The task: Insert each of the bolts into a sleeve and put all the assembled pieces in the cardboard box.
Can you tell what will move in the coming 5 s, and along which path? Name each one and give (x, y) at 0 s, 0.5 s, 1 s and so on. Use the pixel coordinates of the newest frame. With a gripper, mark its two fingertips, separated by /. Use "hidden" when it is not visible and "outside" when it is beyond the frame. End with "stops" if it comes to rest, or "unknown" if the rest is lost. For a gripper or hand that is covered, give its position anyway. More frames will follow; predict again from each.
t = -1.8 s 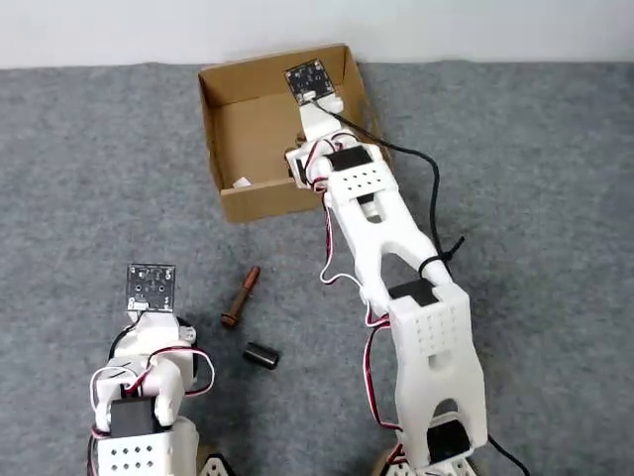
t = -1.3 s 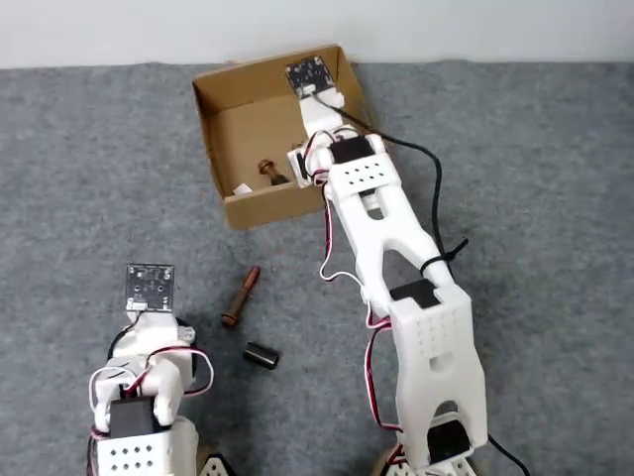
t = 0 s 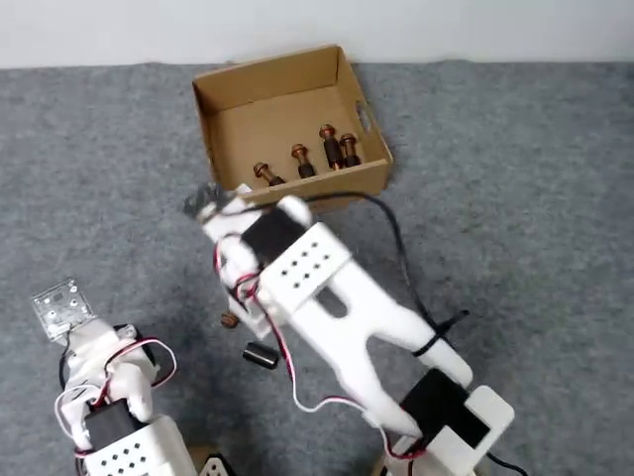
black sleeve: (261, 355) (261, 355) (261, 359) (276, 320) hidden (437, 312) (440, 311) stops
left gripper: (117, 328)/(127, 325) (109, 328)/(119, 325) (115, 325)/(125, 323) (118, 324)/(128, 322) (132, 320)/(143, 318) (144, 293)/(155, 291) (172, 296)/(186, 298) (199, 300)/(218, 306) (210, 305)/(230, 310) (217, 311)/(238, 312) (220, 308)/(236, 303)
right gripper: (254, 313)/(271, 296) (243, 359)/(266, 340) (254, 371)/(266, 350) (288, 320)/(302, 305) (378, 277)/(398, 270) (425, 317)/(447, 318) (427, 317)/(450, 319) stops

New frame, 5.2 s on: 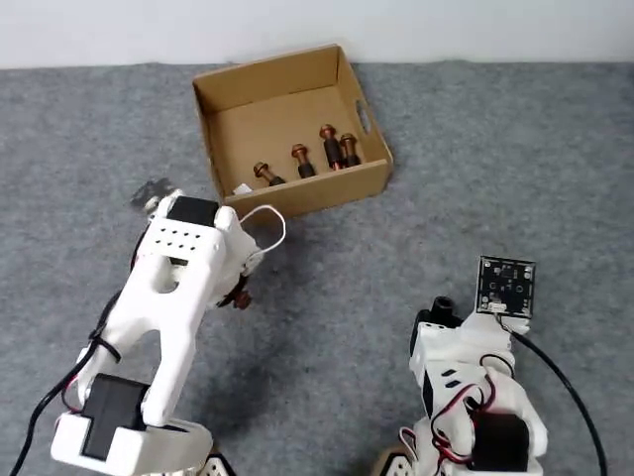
copper bolt: (226, 284) (192, 284) (209, 277) (209, 277) (209, 277) (209, 277) (212, 270) (223, 253) (214, 247) (201, 248) (211, 265)
black sleeve: (443, 308) (443, 308) (443, 308) (443, 308) (443, 308) (443, 308) (443, 308) (444, 308) (432, 306) (408, 306) (348, 312)
left gripper: (220, 304)/(233, 297) (195, 300)/(205, 287) (186, 285)/(206, 251) (198, 278)/(211, 263) (209, 271)/(215, 276) (221, 265)/(220, 289) (223, 261)/(222, 277) (226, 249)/(231, 262) (211, 243)/(223, 250) (192, 244)/(212, 245) (195, 260)/(219, 256)
right gripper: (429, 314)/(455, 318) (429, 314)/(455, 318) (429, 314)/(455, 318) (429, 314)/(455, 318) (429, 314)/(455, 318) (429, 314)/(455, 318) (429, 314)/(455, 318) (429, 314)/(456, 318) (418, 312)/(444, 315) (393, 312)/(420, 312) (335, 319)/(360, 311)

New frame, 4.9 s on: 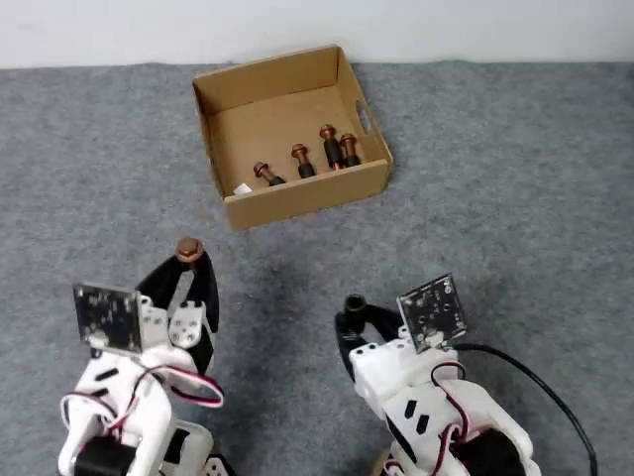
copper bolt: (194, 262) (267, 277) (295, 286) (305, 303) (311, 328) (322, 325) (347, 313) (389, 259) (386, 141) (347, 131) (303, 152)
black sleeve: (356, 310) (326, 318) (327, 318) (319, 331) (316, 335) (323, 330) (347, 317) (388, 262) (385, 144) hidden hidden
left gripper: (180, 258)/(203, 255) (247, 266)/(273, 263) (275, 275)/(300, 272) (290, 292)/(314, 295) (298, 315)/(326, 327) (278, 307)/(307, 322) (231, 280)/(244, 283) (200, 283)/(210, 284) (190, 287)/(199, 288) (190, 303)/(198, 304) (191, 321)/(200, 322)
right gripper: (342, 317)/(368, 311) (314, 324)/(338, 311) (314, 325)/(338, 311) (308, 340)/(329, 319) (307, 344)/(327, 322) (314, 336)/(336, 316) (335, 316)/(361, 301) (374, 258)/(403, 254) (373, 144)/(399, 141) (337, 138)/(360, 133) (296, 161)/(316, 154)

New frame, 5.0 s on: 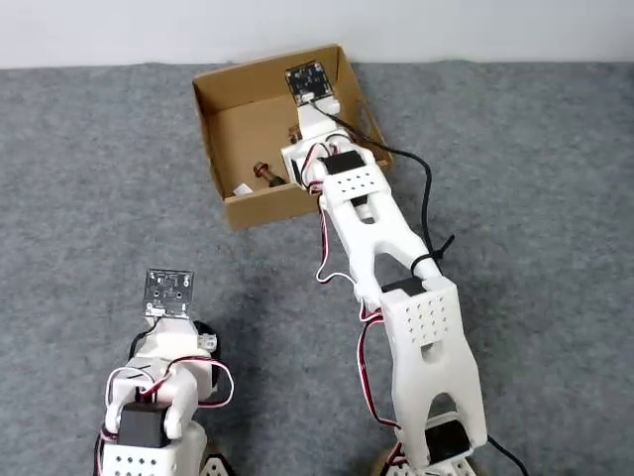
copper bolt: (303, 152) hidden (285, 174) stops
right gripper: (296, 161)/(316, 154) (292, 167)/(318, 156) (291, 166)/(321, 156) (313, 161)/(343, 153) (374, 174)/(404, 172) (437, 228)/(462, 234) (434, 266)/(452, 269) (425, 281)/(439, 282) (413, 279)/(425, 279) (407, 321)/(419, 320) (408, 330)/(419, 329)

